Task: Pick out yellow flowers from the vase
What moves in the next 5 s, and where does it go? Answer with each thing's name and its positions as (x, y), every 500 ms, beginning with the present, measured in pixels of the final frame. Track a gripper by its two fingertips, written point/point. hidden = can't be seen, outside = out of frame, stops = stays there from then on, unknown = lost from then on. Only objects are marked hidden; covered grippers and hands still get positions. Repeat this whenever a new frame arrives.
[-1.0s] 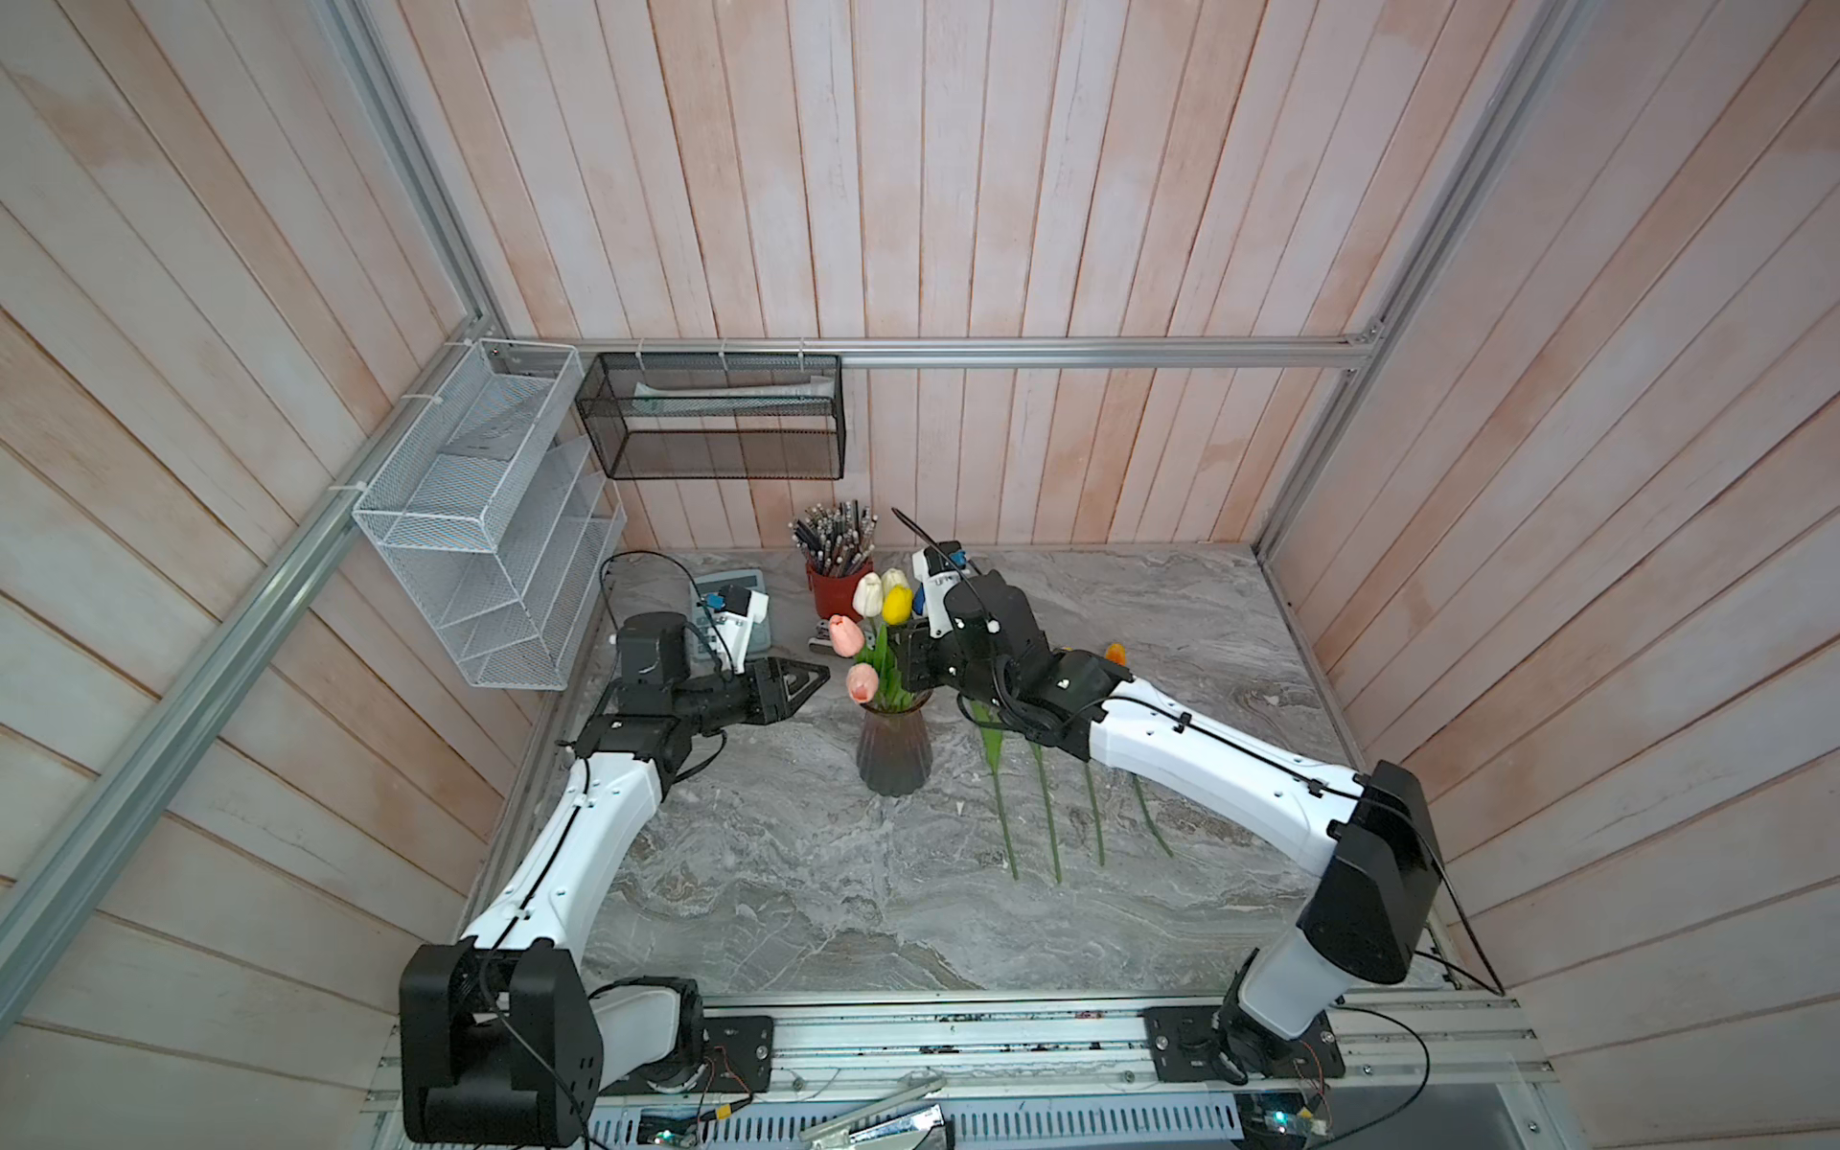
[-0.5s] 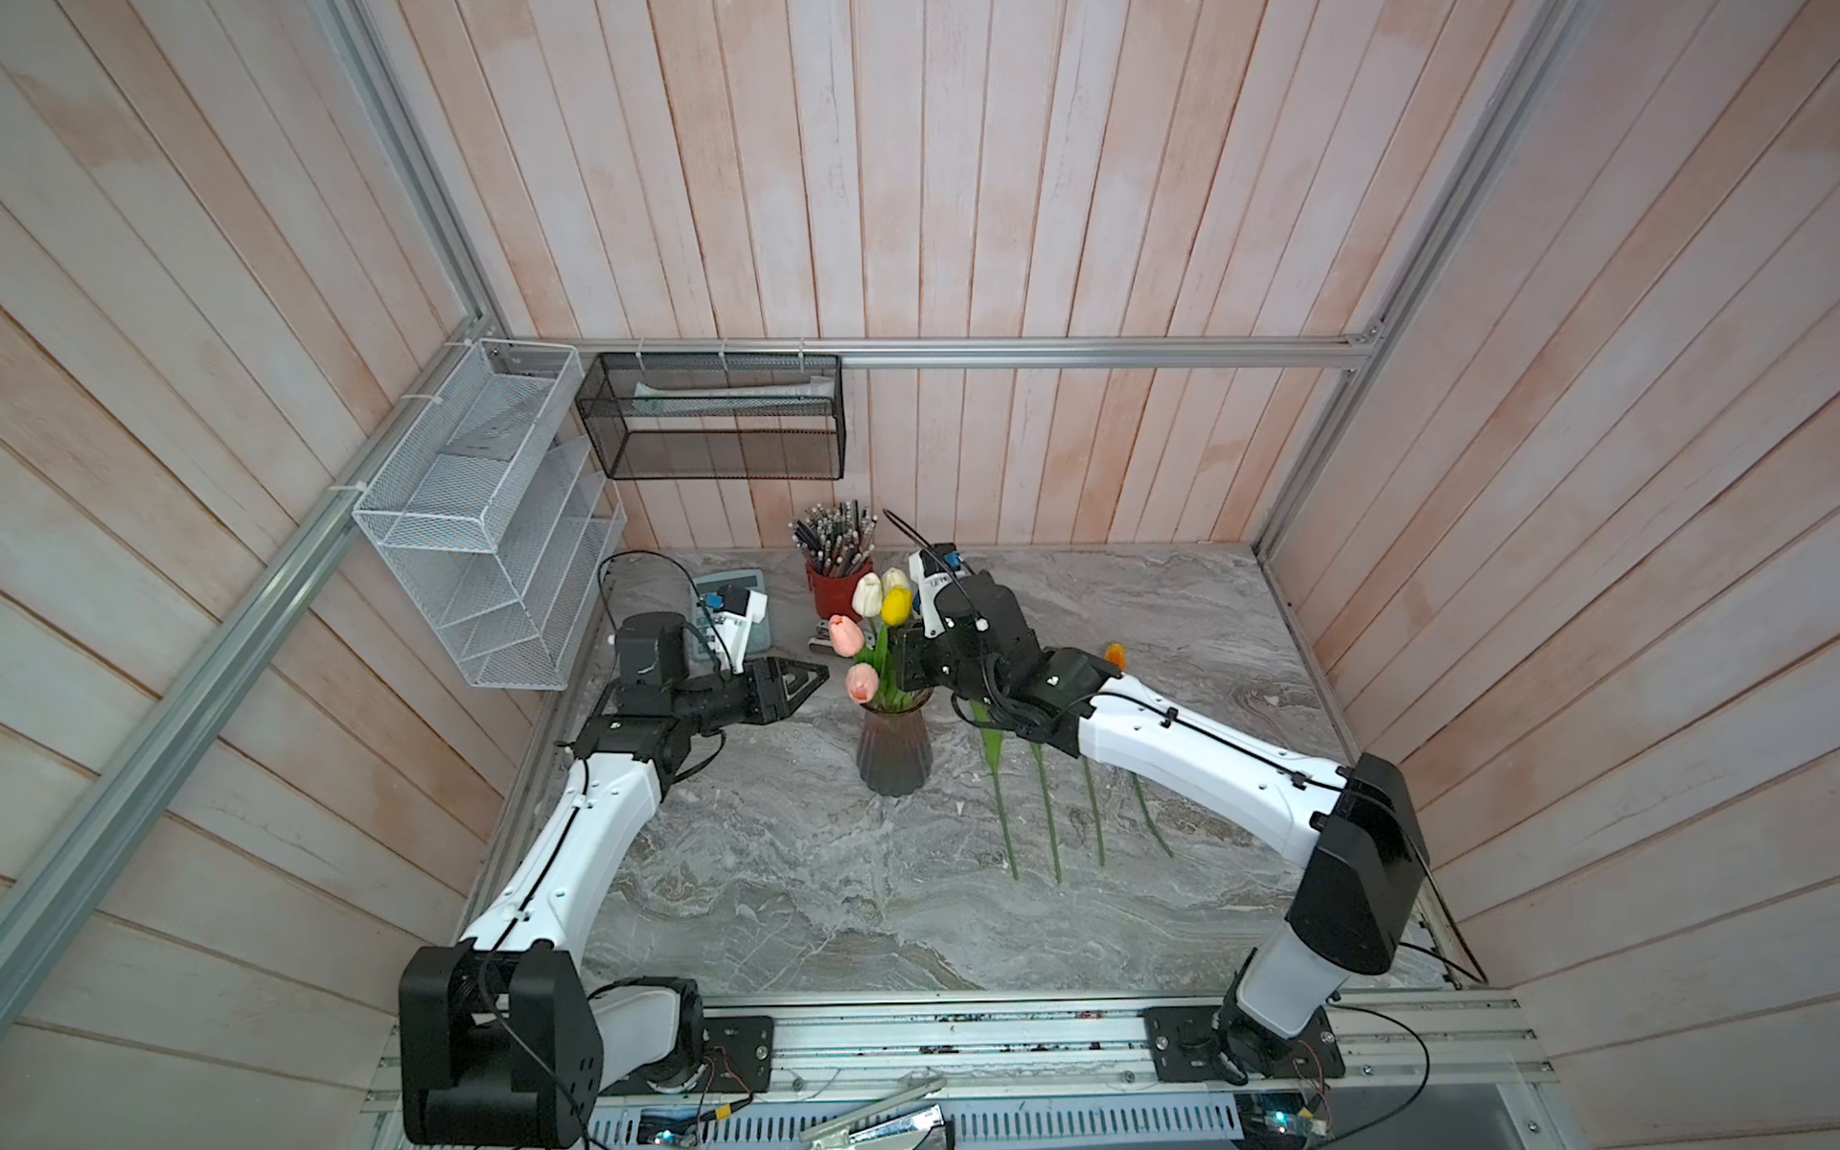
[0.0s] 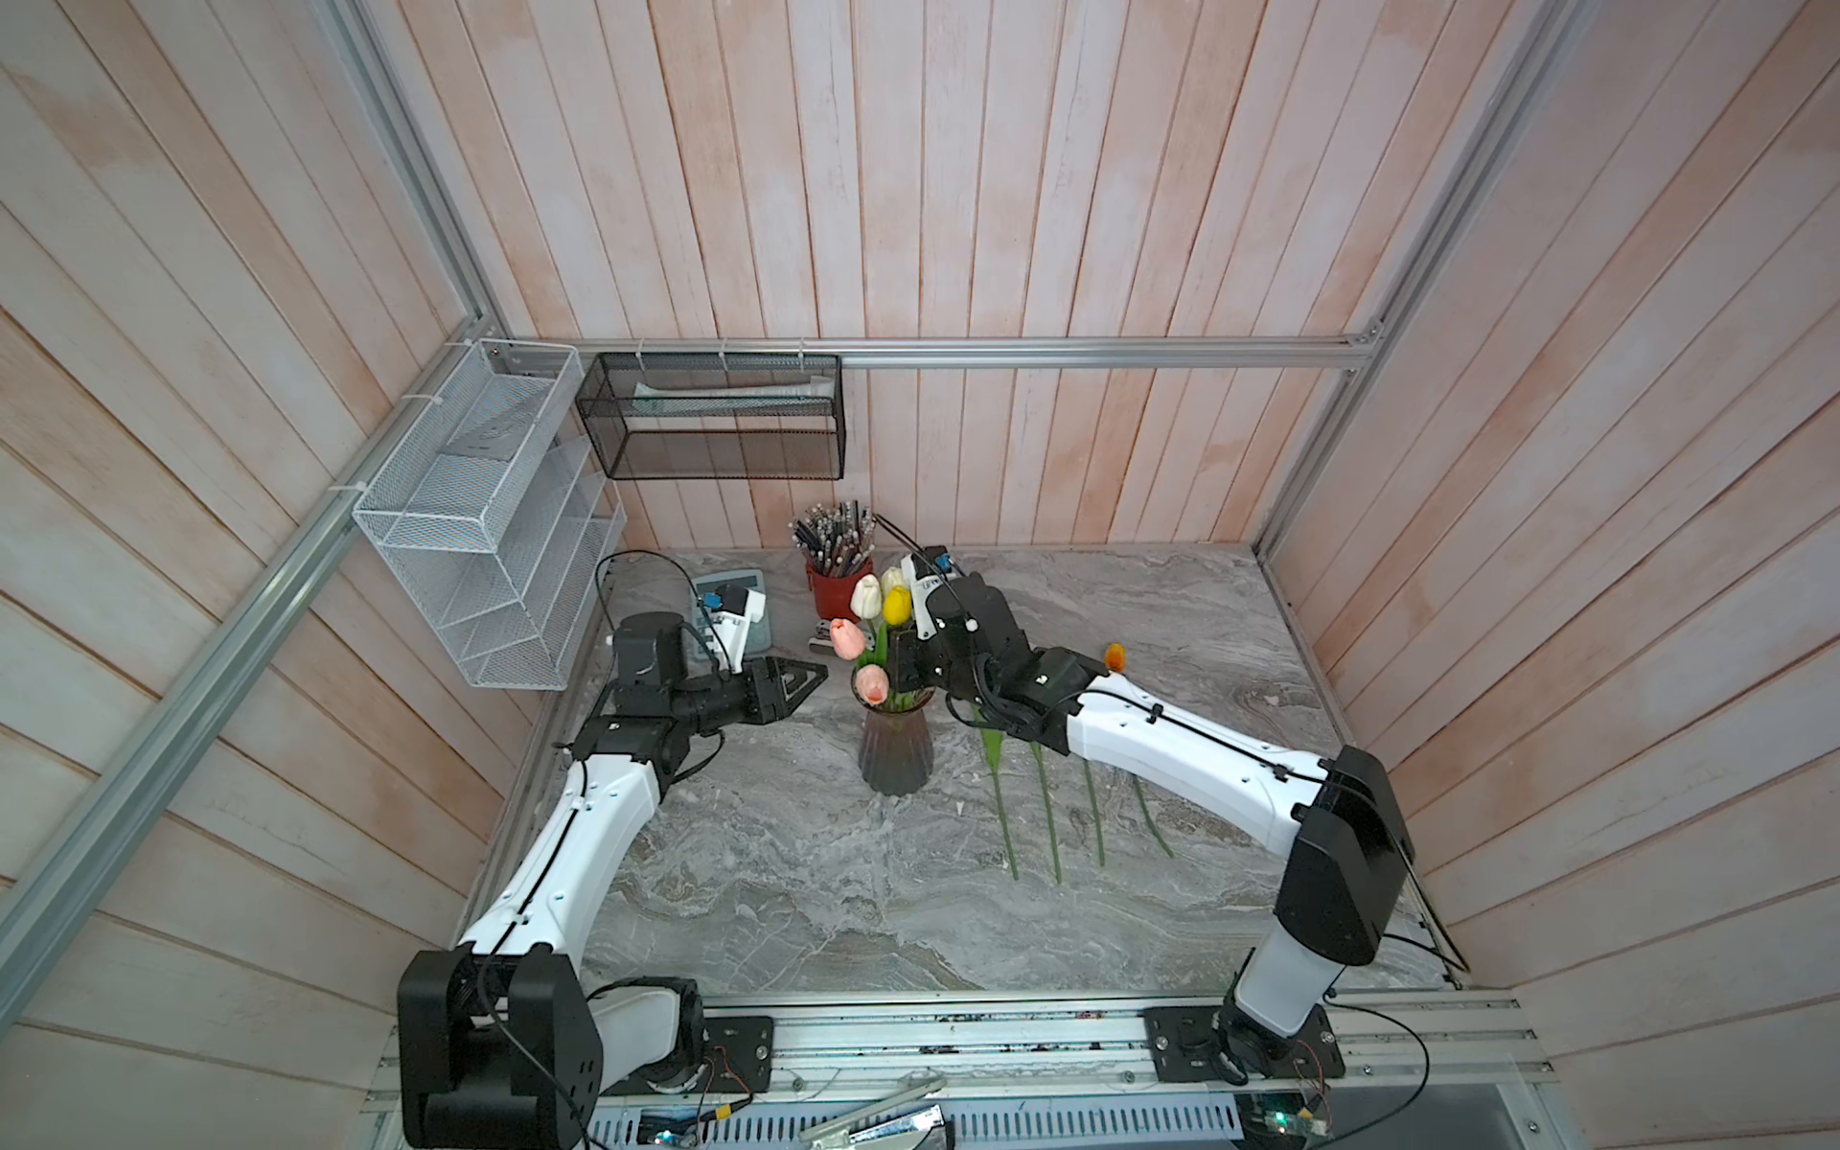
yellow tulip: (897, 676) (903, 669) (908, 662) (922, 649) (939, 634) (1011, 607) (1092, 601) (1122, 651) (1150, 690) (1175, 725) (1181, 739)
robot's left gripper: (806, 672)/(826, 672) (808, 671)/(827, 671) (822, 676)/(839, 677) (839, 686)/(856, 686) (839, 685)/(857, 685) (837, 682)/(855, 682) (833, 678)/(851, 678) (819, 679)/(840, 679) (763, 678)/(792, 677) stops
robot's right gripper: (885, 635)/(887, 634) (892, 623)/(894, 623) (901, 618)/(903, 618) (920, 605)/(921, 604) (948, 587)/(949, 586) (1017, 543)/(1018, 542) (1111, 539)/(1112, 539) (1137, 593)/(1138, 593) (1153, 622)/(1155, 622) (1172, 670)/(1174, 670) (1167, 677)/(1170, 677)

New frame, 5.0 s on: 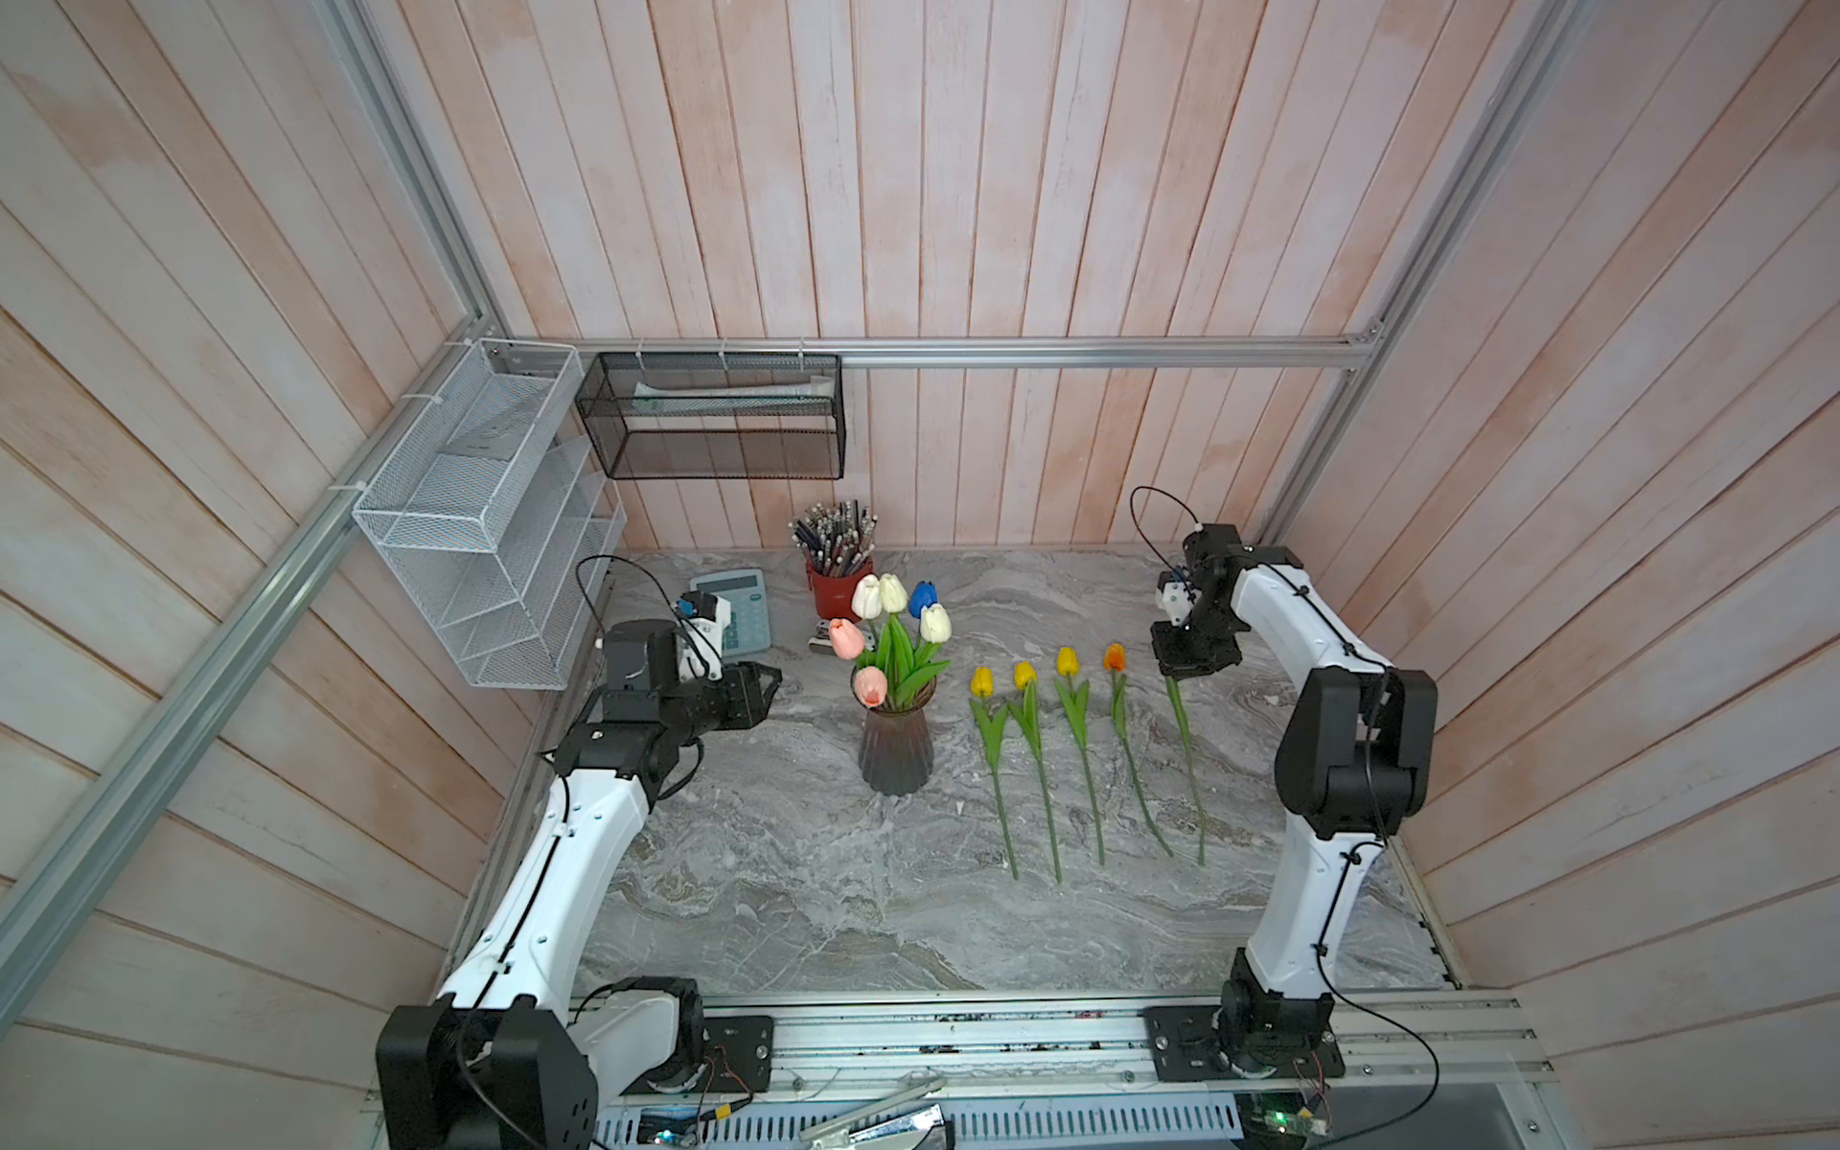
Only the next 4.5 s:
robot's left gripper: (750, 678)/(780, 676) (750, 678)/(780, 676) (749, 675)/(780, 673) (705, 669)/(763, 659) (645, 697)/(717, 678) (647, 719)/(716, 701) (658, 704)/(728, 691) stops
robot's right gripper: (1168, 677)/(1171, 677) (1153, 673)/(1160, 672) (1150, 678)/(1160, 678) (1157, 624)/(1201, 626) (1177, 649)/(1248, 651) (1174, 713)/(1243, 719) (1171, 691)/(1240, 695) stops

